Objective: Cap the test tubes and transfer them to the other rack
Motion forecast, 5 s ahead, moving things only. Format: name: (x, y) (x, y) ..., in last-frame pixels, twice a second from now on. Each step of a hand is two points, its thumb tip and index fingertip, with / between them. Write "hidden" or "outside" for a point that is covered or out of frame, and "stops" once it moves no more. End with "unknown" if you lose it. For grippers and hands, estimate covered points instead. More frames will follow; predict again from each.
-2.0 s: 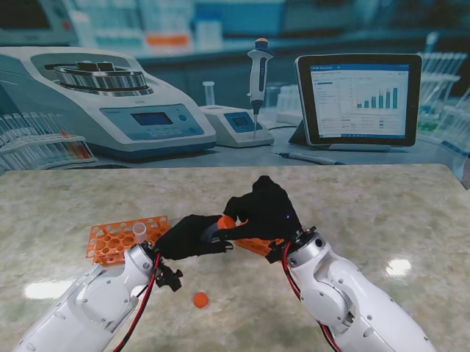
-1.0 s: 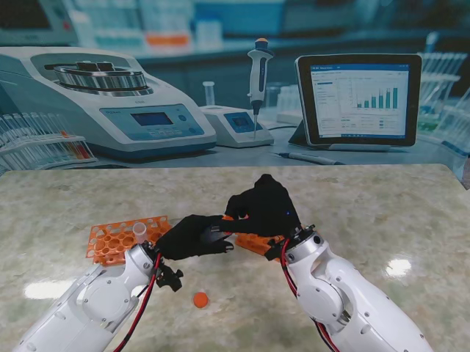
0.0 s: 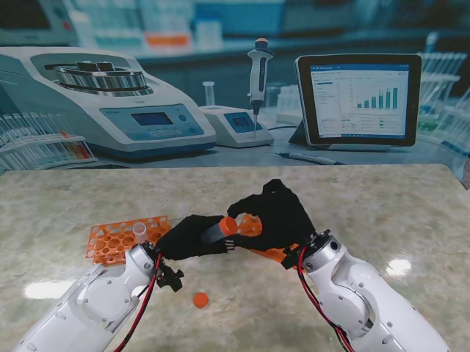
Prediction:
right black-gloved robot hand: (227, 241)/(231, 215) (224, 239)/(228, 214) (221, 241)/(228, 215) (219, 241)/(228, 215) (217, 242)/(228, 216) (215, 241)/(230, 219) (213, 240)/(231, 219) (214, 237)/(231, 218) (218, 235)/(229, 216) (220, 237)/(228, 215) (220, 241)/(227, 216)

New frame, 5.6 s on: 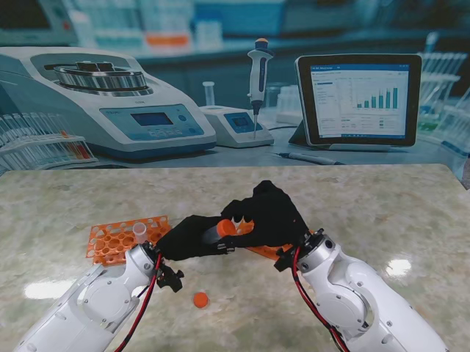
right black-gloved robot hand: (220, 245)/(225, 216) (218, 244)/(225, 216) (216, 243)/(226, 216) (213, 242)/(226, 217) (211, 241)/(228, 218) (209, 238)/(229, 217) (208, 227)/(230, 217) (213, 229)/(229, 216) (220, 237)/(227, 216) (223, 247)/(222, 217) (220, 257)/(209, 224)

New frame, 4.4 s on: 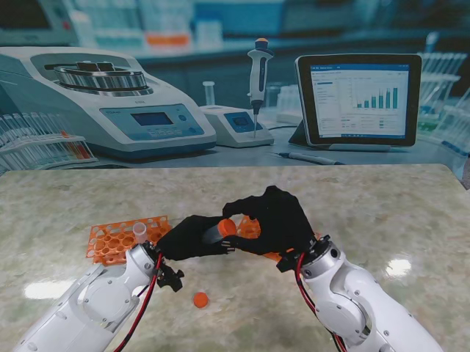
clear plastic test tube: (217, 233) (217, 233) (217, 235) (217, 239) (217, 241) (217, 243) (217, 244) (218, 244) (220, 243) (222, 242) (225, 240)
orange screw cap: (227, 228) (227, 229) (228, 231) (228, 234) (227, 237) (226, 239) (227, 241) (228, 242) (230, 242) (233, 241) (236, 240)
left black-gloved robot hand: (232, 249)/(228, 222) (232, 249)/(228, 223) (232, 251)/(228, 225) (230, 253)/(228, 228) (228, 257)/(227, 231) (226, 259)/(226, 234) (226, 260)/(226, 235) (227, 262)/(227, 236) (228, 261)/(229, 235) (230, 258)/(232, 233) (230, 255)/(235, 231)
right black-gloved robot hand: (224, 243)/(226, 215) (220, 259)/(211, 221) (220, 254)/(206, 230) (219, 250)/(207, 235) (218, 251)/(208, 241) (217, 252)/(206, 248) (219, 254)/(208, 251) (219, 255)/(210, 252) (221, 255)/(212, 252) (224, 255)/(216, 251) (227, 254)/(219, 251)

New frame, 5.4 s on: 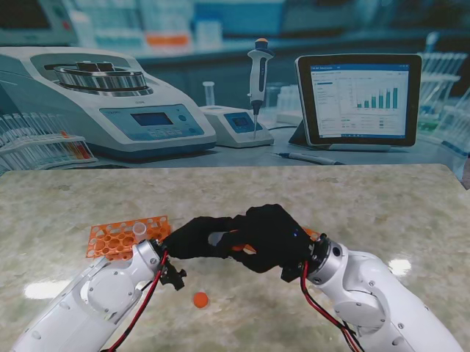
clear plastic test tube: (226, 238) (235, 238) (244, 237) (254, 236) (271, 230) (286, 220) (297, 216) (299, 220) stops
orange screw cap: (238, 240) (248, 239) (259, 238) (270, 237) (285, 228) (296, 215) (306, 210) stops
left black-gloved robot hand: (231, 252)/(238, 230) (230, 249)/(237, 230) (229, 246)/(235, 231) (227, 242)/(234, 232) (225, 242)/(233, 233) stops
right black-gloved robot hand: (229, 254)/(222, 251) (240, 252)/(232, 250) (252, 251)/(243, 249) (264, 248)/(254, 247) (278, 237)/(270, 237) (291, 224)/(284, 223) (302, 219)/(294, 217) stops

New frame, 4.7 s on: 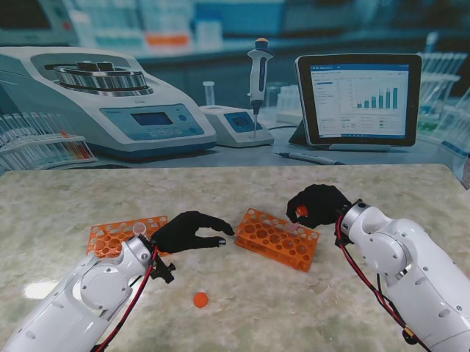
clear plastic test tube: (295, 219) (300, 221) (299, 223) (299, 225) (298, 229) (297, 230) (295, 228) (293, 228) stops
orange screw cap: (302, 211) (307, 213) (307, 215) (308, 218) (305, 221) (304, 220) (300, 217) (296, 216) stops
right black-gloved robot hand: (300, 220)/(292, 219) (305, 221)/(298, 221) (305, 224)/(298, 224) (307, 226)/(300, 227) (306, 229)/(299, 230) (305, 229)/(298, 230) (303, 227)/(295, 229) (298, 227)/(291, 228) (295, 227)/(286, 225) (291, 229)/(283, 223) (286, 225)/(280, 214)

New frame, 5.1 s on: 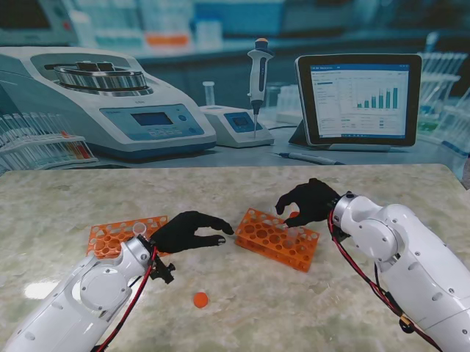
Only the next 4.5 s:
left black-gloved robot hand: (223, 241)/(231, 232) (224, 239)/(233, 232) (222, 240)/(234, 227) (215, 235)/(226, 221) (207, 231)/(217, 215) (195, 227)/(205, 209) (163, 222)/(171, 205) (142, 227)/(147, 207) (136, 232)/(141, 212) (137, 237)/(140, 217)
right black-gloved robot hand: (286, 224)/(279, 211) (280, 228)/(274, 210) (272, 252)/(264, 227) (270, 257)/(263, 233) (268, 264)/(261, 240) (266, 268)/(259, 245) stops

